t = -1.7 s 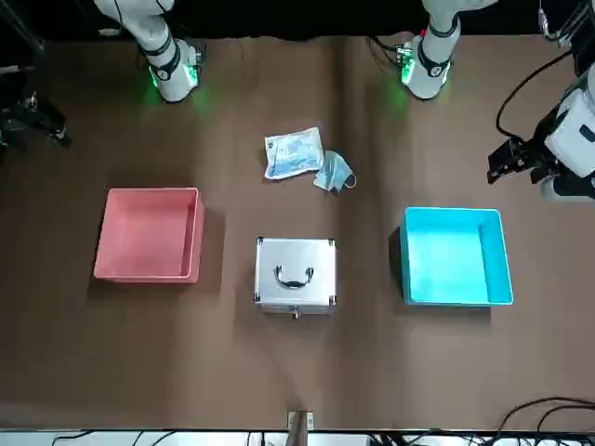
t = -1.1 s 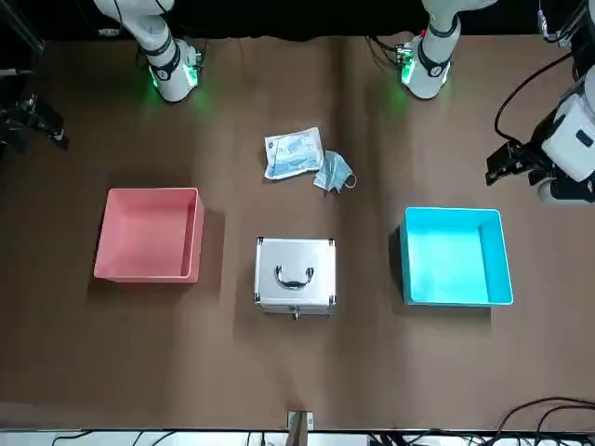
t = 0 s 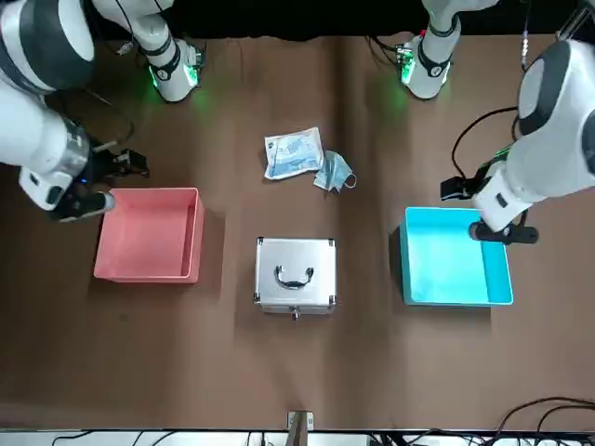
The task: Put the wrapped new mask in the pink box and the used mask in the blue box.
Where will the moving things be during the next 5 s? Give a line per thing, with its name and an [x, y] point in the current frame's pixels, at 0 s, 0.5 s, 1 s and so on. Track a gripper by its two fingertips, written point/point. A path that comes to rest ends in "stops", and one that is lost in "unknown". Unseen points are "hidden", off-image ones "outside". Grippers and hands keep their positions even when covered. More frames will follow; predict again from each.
wrapped mask in plastic packet: [294, 153] [294, 153] [294, 153] [294, 153] [294, 153] [293, 153] [292, 153] [284, 156] [256, 168] [208, 188] [152, 210]
unwrapped blue face mask: [334, 173] [334, 173] [334, 173] [334, 173] [334, 173] [334, 173] [333, 173] [329, 175] [326, 177] [340, 191] [364, 212]
left gripper: [148, 168]/[147, 177] [194, 164]/[193, 172] [240, 160]/[240, 168] [276, 158]/[275, 165] [283, 157]/[281, 164] [282, 156]/[280, 163] [282, 155]/[280, 161] [275, 159]/[274, 163] [247, 173]/[246, 177] [195, 190]/[195, 194] [132, 207]/[132, 211]
right gripper: [441, 190]/[443, 199] [406, 187]/[408, 196] [371, 183]/[372, 191] [342, 171]/[345, 180] [326, 163]/[330, 173] [319, 158]/[324, 170] [318, 157]/[323, 168] [318, 159]/[321, 166] [318, 161]/[321, 166] [333, 173]/[335, 177] [357, 191]/[359, 195]

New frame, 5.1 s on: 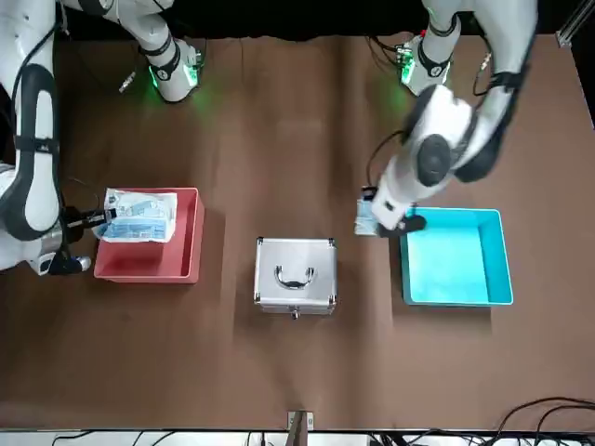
wrapped mask in plastic packet: [138, 216] [152, 229] [159, 236] stops
unwrapped blue face mask: [371, 217] [427, 238] [469, 251] [490, 258] [480, 260] [469, 261] [463, 256] [455, 251] [443, 246] stops
left gripper: [115, 212]/[115, 216] [129, 217]/[126, 224] [117, 217]/[115, 225] [90, 209]/[89, 216] [65, 189]/[64, 196] [61, 171]/[58, 179] [66, 155]/[63, 161] [69, 141]/[66, 146] [63, 139]/[59, 145] stops
right gripper: [363, 196]/[365, 200] [430, 217]/[432, 221] [476, 230]/[476, 234] [496, 238]/[497, 242] [487, 241]/[488, 245] [477, 244]/[478, 248] [470, 242]/[471, 246] [464, 239]/[465, 244] [459, 239]/[461, 245] [472, 242]/[474, 249] [505, 238]/[506, 246]

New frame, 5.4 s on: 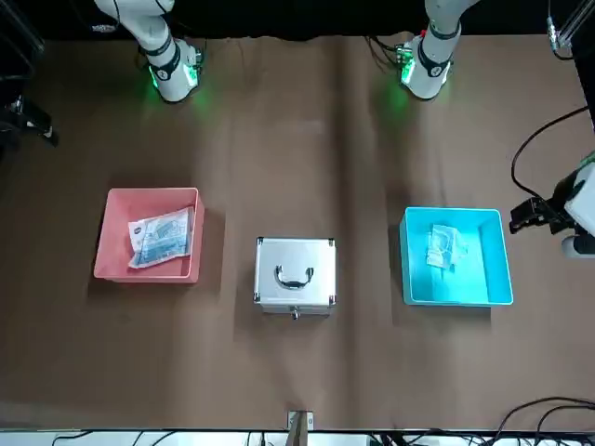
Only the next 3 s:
right gripper: [509, 225]/[512, 233] [500, 222]/[503, 231] [496, 216]/[499, 224] [500, 203]/[503, 210] [504, 200]/[507, 207] [520, 200]/[524, 208] [531, 200]/[535, 208]

